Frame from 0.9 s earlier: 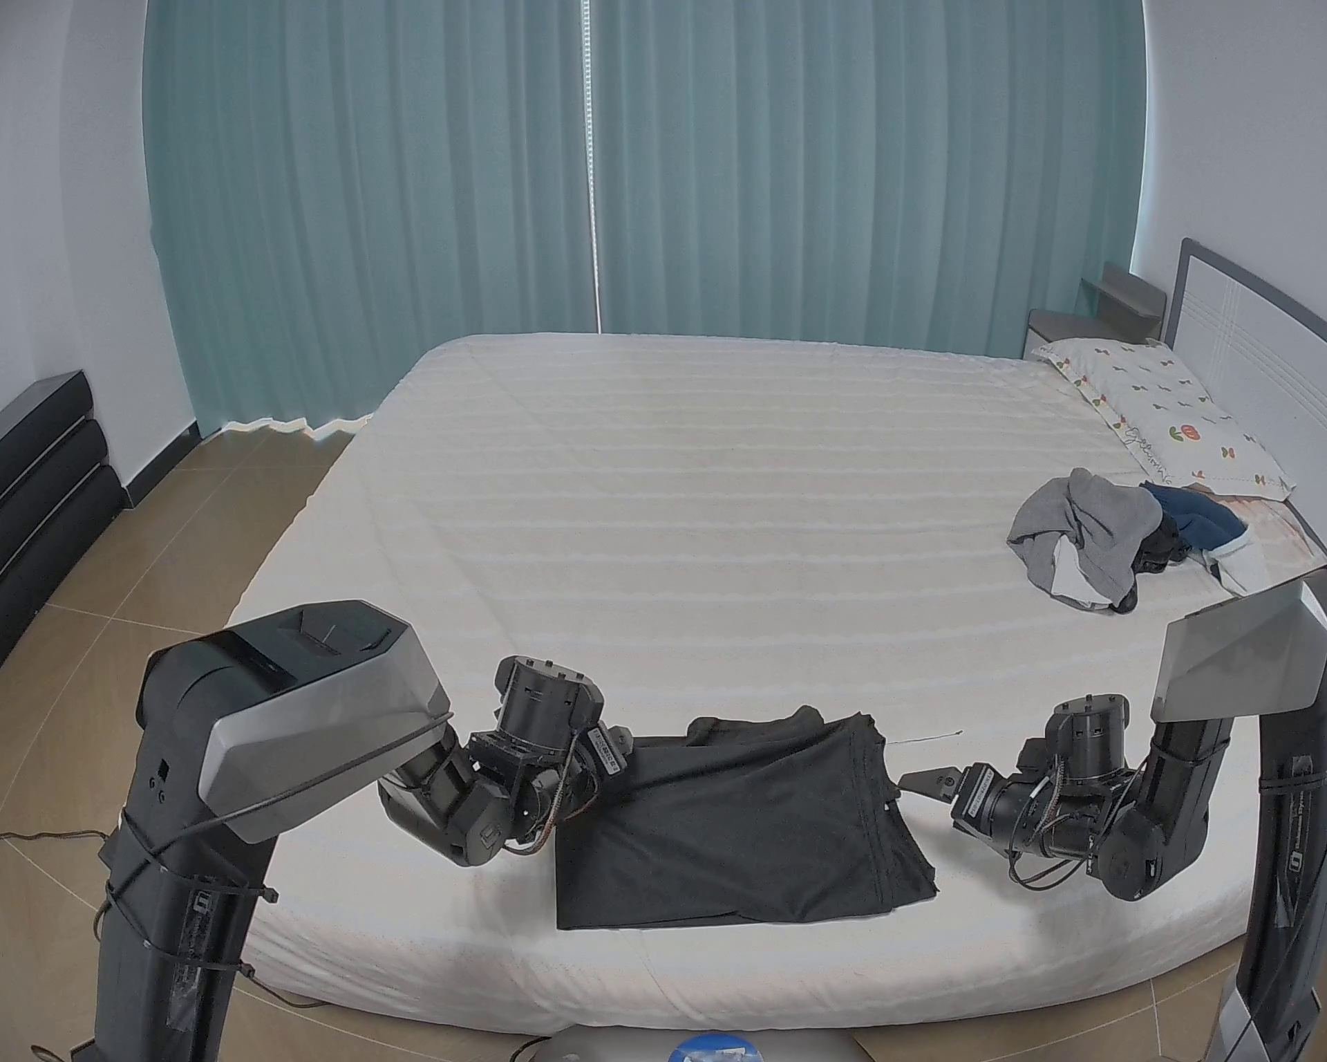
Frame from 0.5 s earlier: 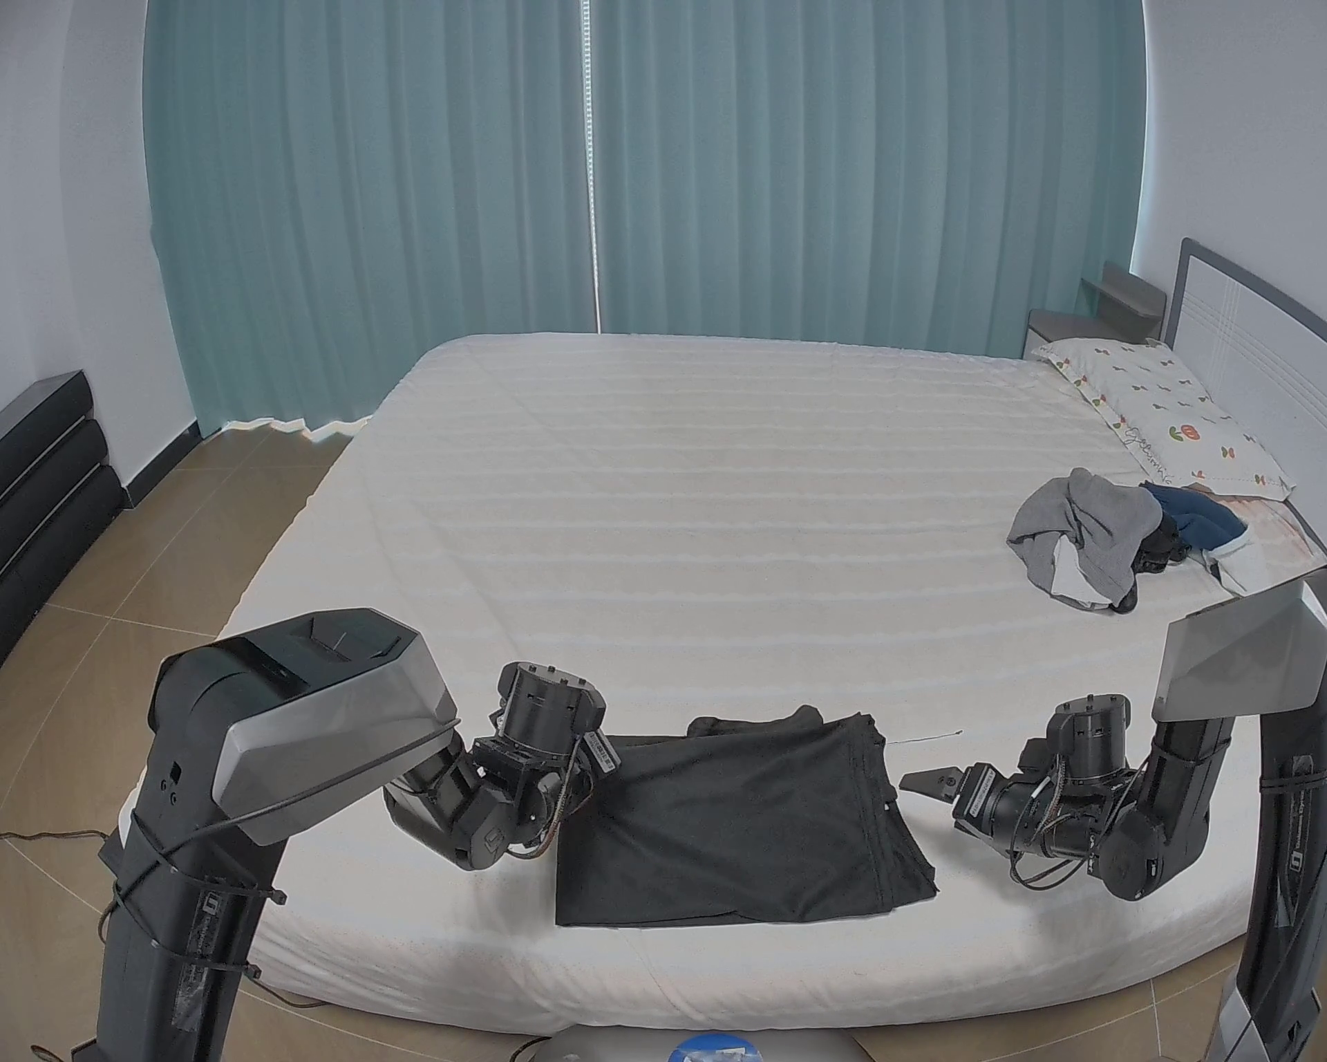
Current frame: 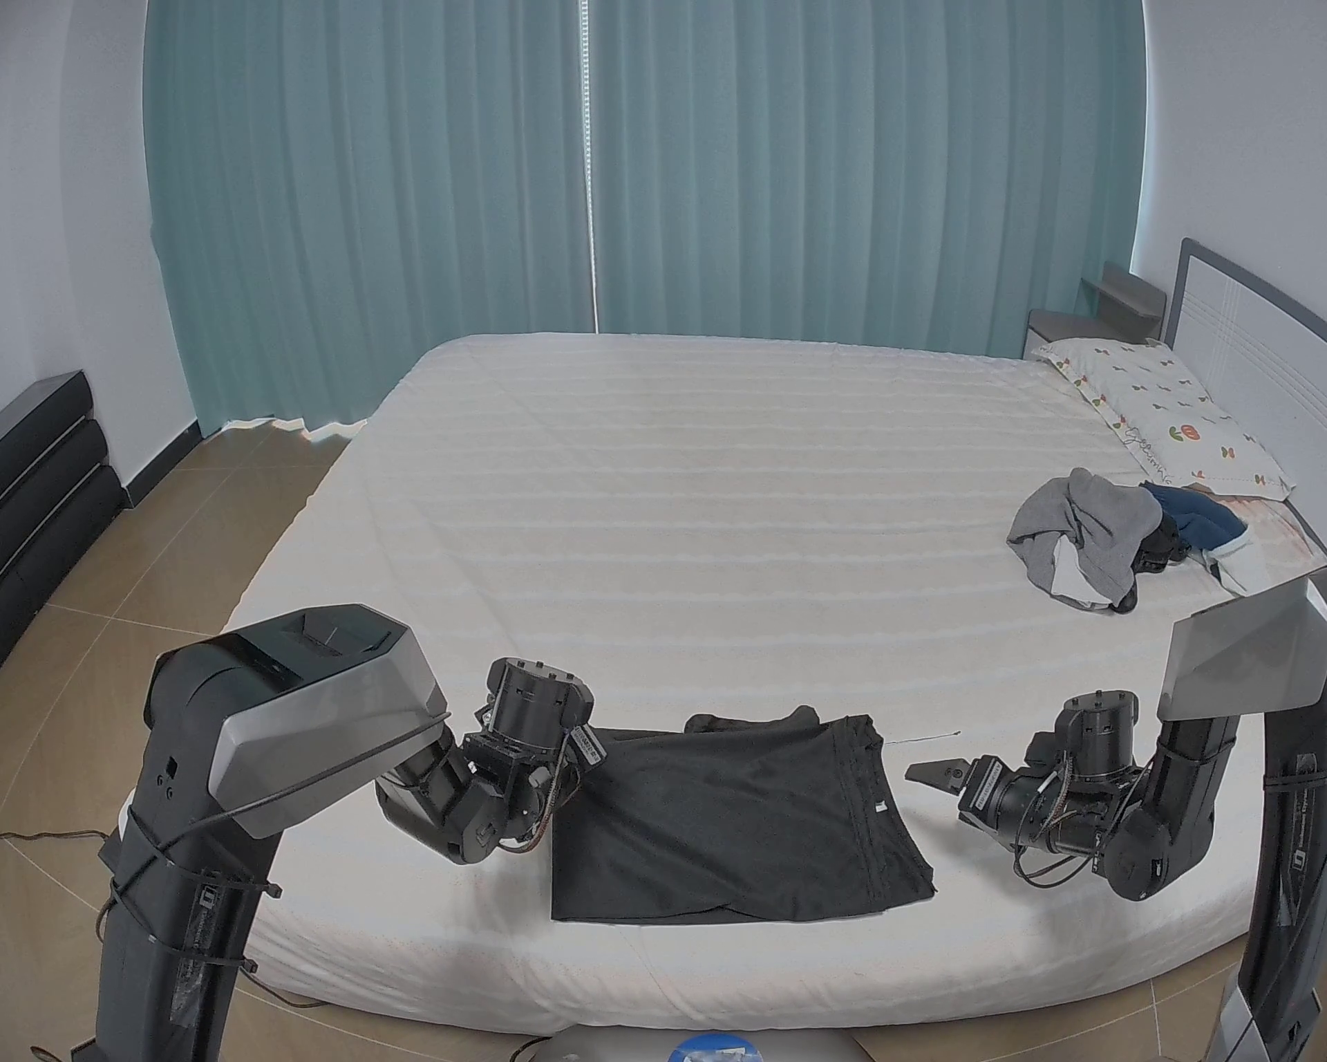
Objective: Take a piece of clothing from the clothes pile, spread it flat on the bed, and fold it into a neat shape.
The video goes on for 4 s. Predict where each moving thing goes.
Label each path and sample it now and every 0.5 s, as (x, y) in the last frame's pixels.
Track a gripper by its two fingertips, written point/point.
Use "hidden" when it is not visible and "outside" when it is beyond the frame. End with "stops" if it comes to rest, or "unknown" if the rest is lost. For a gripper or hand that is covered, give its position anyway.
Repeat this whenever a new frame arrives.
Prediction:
robot's left gripper: (555, 747)/(559, 744) (521, 747)/(598, 700) (437, 613)/(519, 551) (237, 528)/(334, 463) (75, 572)/(168, 517) outside/(5, 661) outside (4, 807)/(91, 863) (145, 912)/(243, 1015)
robot's right gripper: (913, 762)/(963, 804) (939, 719)/(989, 763) (1046, 621)/(1101, 662) (1177, 583)/(1231, 605) (1216, 797)/(1273, 767) (1269, 884)/outside (1270, 907)/outside (1274, 874)/outside (1241, 899)/(1316, 840)

